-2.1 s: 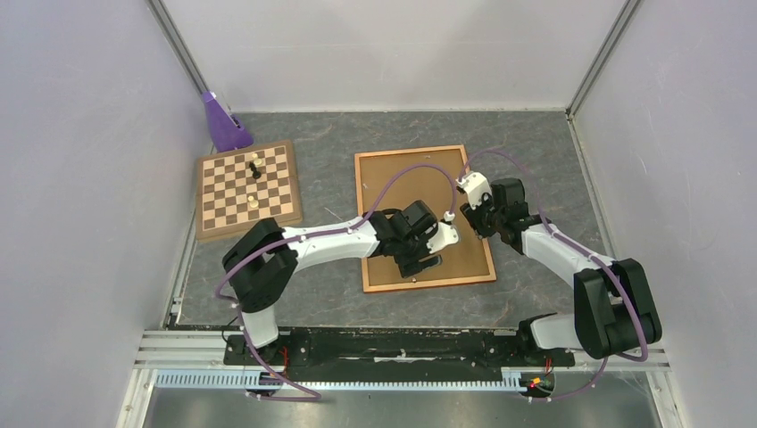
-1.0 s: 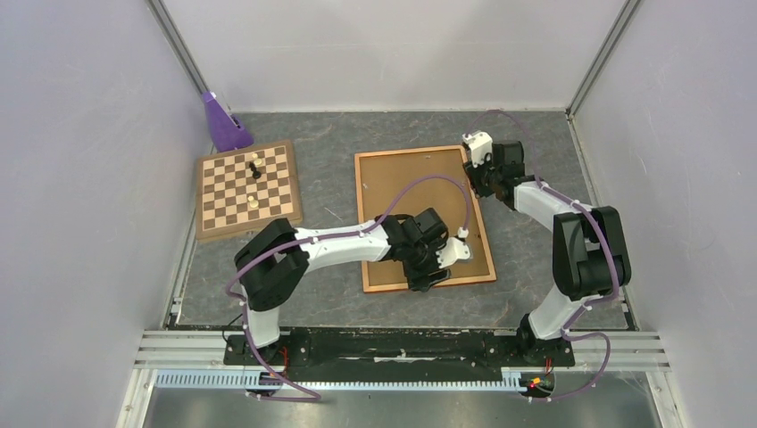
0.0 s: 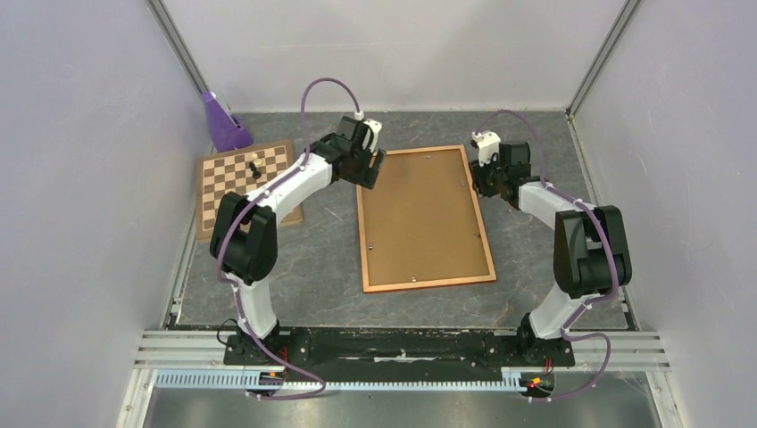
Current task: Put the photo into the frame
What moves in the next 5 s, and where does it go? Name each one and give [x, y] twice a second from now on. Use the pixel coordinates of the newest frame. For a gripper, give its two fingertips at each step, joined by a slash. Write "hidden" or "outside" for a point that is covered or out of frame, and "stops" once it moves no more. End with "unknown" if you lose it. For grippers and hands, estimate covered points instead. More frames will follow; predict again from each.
robot's left gripper: [349, 174]/[373, 183] [350, 193]/[368, 199] [355, 199]/[364, 201] stops
robot's right gripper: [473, 186]/[483, 182] [470, 186]/[480, 181] [470, 184]/[480, 180] [470, 185]/[480, 180] [466, 187]/[475, 182] [458, 182]/[466, 176] stops

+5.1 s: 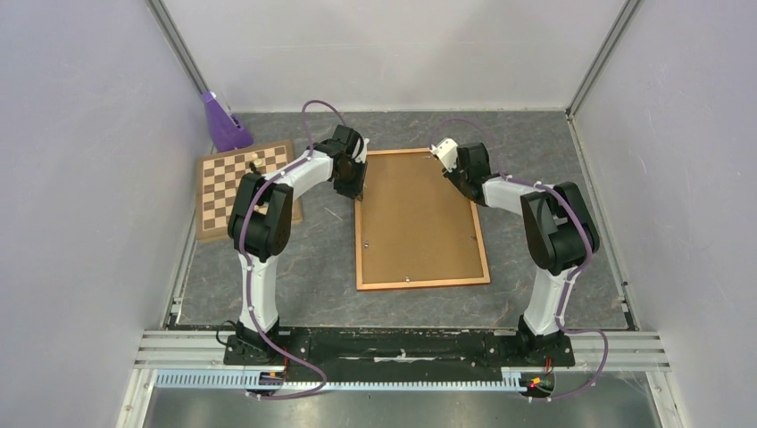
robot's right gripper: [466, 182]/[472, 177] [466, 180]/[472, 175] [462, 179]/[469, 173] [454, 152]/[462, 147] [444, 162]/[451, 157] [445, 173]/[452, 167] [447, 170]/[453, 165] [447, 170]/[453, 165] [447, 169]/[453, 164] [445, 166]/[451, 160] [441, 165]/[448, 160]

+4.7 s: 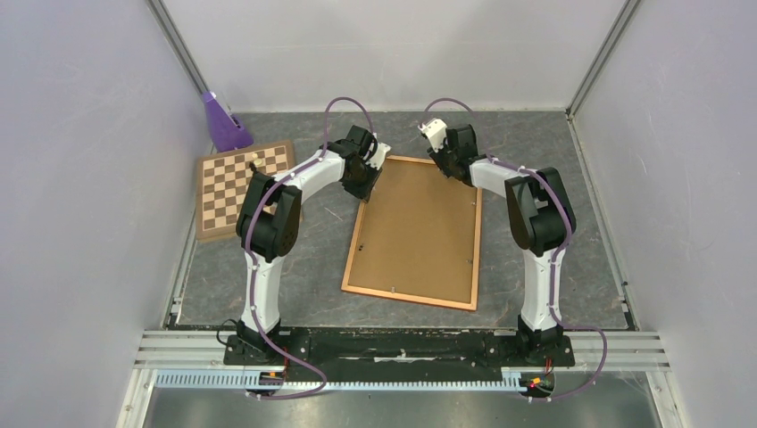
wooden picture frame: [419, 228] [419, 228] [419, 228] [425, 231] [435, 234] stops
robot's left gripper: [363, 198]/[368, 201] [363, 199]/[367, 201] [364, 198]/[368, 201] [373, 199]/[377, 200] [386, 199]/[390, 198] stops
robot's right gripper: [444, 166]/[450, 160] [441, 165]/[447, 159] [433, 160]/[440, 153] [421, 165]/[428, 161] [417, 170]/[425, 166] [405, 184]/[412, 179] [399, 184]/[405, 180] [397, 185]/[402, 181] [405, 181]/[411, 177] [407, 184]/[413, 180] [401, 186]/[407, 182]

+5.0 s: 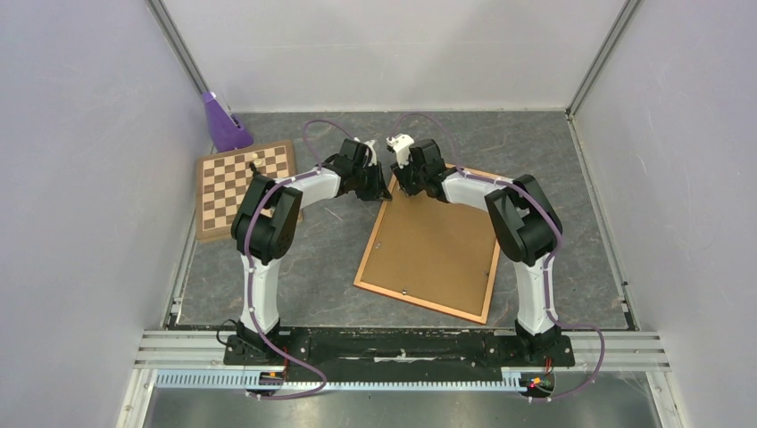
robot's left gripper: [386, 198]/[389, 198] [385, 198]/[388, 198] [385, 198]/[388, 198] [385, 198]/[388, 198] [381, 194]/[384, 194] [375, 184]/[388, 186] [372, 178]/[388, 181] [381, 215]/[392, 226] [369, 215]/[383, 228] [337, 220]/[355, 229] [345, 228]/[363, 232]
robot's right gripper: [401, 186]/[407, 182] [398, 184]/[404, 180] [397, 184]/[403, 180] [399, 188]/[405, 183] [424, 174]/[435, 166] [444, 163]/[461, 151] [450, 163]/[462, 155] [462, 160]/[468, 157] [503, 192]/[508, 191] [512, 211]/[514, 211] [509, 211]/[512, 211]

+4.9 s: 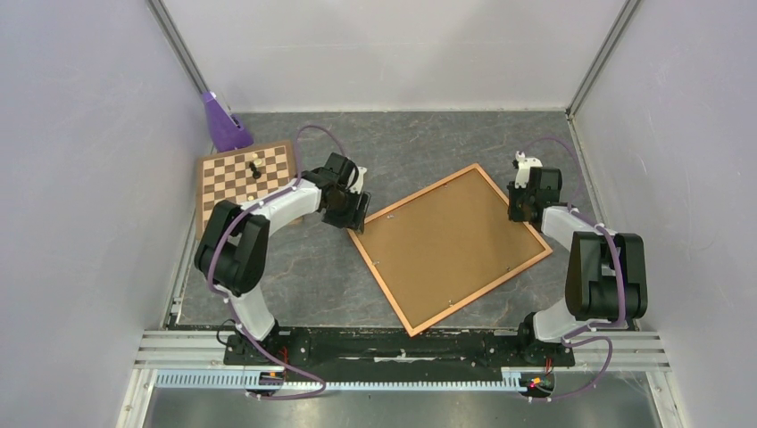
robot's left gripper: [344, 227]/[362, 231] [351, 231]/[360, 233] [358, 216]/[366, 219] [362, 202]/[368, 206] stops
robot's right gripper: [509, 211]/[512, 211] [508, 204]/[515, 204] [443, 203]/[454, 193] [394, 221]/[399, 212] [373, 228]/[377, 220] [370, 232]/[373, 225] [373, 238]/[375, 231] [374, 233]/[376, 226] [371, 235]/[373, 229] [370, 237]/[372, 232] [369, 244]/[369, 238]

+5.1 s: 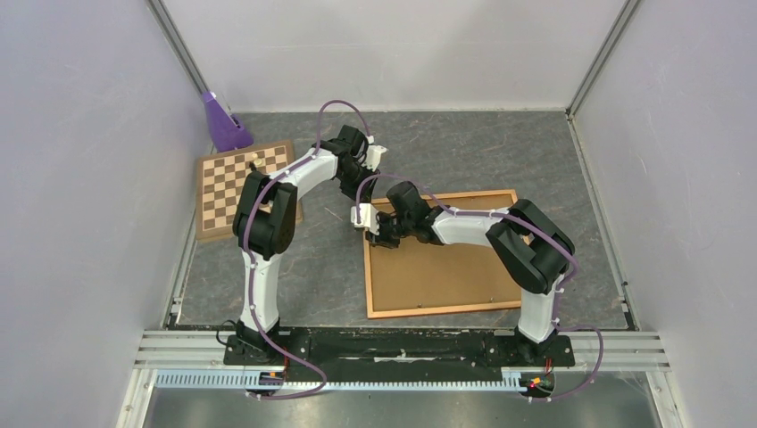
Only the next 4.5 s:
robot's right gripper: [369, 244]/[369, 239] [373, 233]/[374, 228] [376, 235]/[377, 230] [376, 243]/[377, 238] [375, 242]/[376, 237] [373, 244]/[374, 239] [371, 241]/[373, 236] [372, 238]/[373, 234] [371, 235]/[373, 232] [373, 234]/[378, 225]

